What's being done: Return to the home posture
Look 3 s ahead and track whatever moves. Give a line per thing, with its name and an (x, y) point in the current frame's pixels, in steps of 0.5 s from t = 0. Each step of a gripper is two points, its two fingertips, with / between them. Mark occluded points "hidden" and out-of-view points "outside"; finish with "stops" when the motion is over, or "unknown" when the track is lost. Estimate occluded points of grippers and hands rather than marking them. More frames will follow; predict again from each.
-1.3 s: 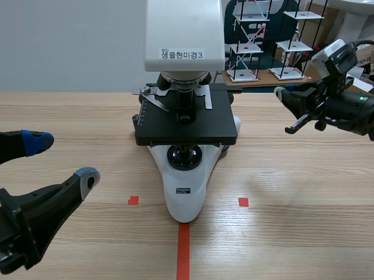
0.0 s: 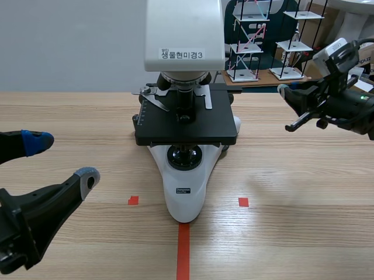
robot's right gripper: (286, 86)/(286, 86) (293, 117)/(320, 106) (285, 139)/(332, 114) (273, 175)/(322, 145) stops

